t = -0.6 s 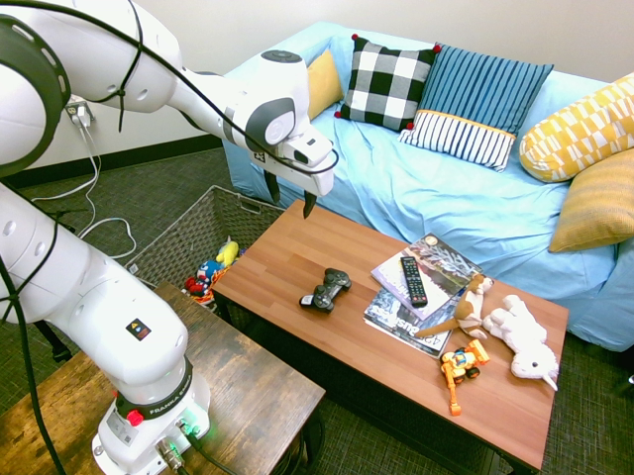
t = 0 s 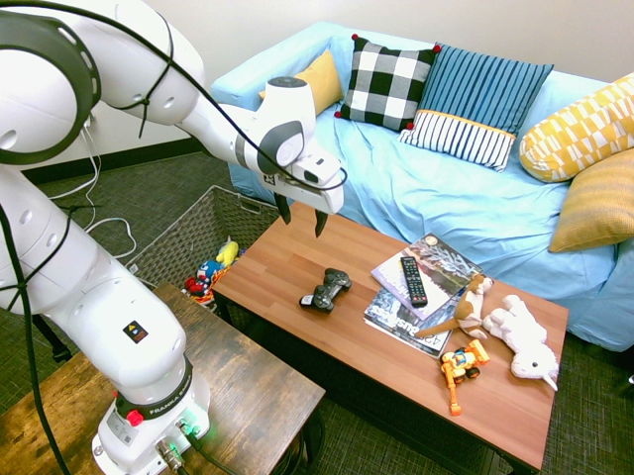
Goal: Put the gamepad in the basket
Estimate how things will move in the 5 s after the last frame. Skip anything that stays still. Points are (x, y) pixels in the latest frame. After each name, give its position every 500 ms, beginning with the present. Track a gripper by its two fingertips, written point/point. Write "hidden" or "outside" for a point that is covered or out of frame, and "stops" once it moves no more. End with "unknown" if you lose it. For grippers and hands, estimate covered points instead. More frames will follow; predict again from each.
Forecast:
black gamepad: (326, 290) (326, 290) (326, 290) (326, 290) (326, 290) (325, 289) (320, 286) (293, 261) (263, 232) (207, 225) (186, 245)
robot gripper: (287, 224)/(317, 237) (299, 252)/(326, 266) (310, 278)/(334, 293) (315, 287)/(336, 303) (318, 290)/(338, 305) (318, 289)/(335, 301) (314, 285)/(329, 299) (287, 260)/(302, 272) (257, 230)/(272, 242) (200, 224)/(217, 233) (177, 242)/(196, 250)

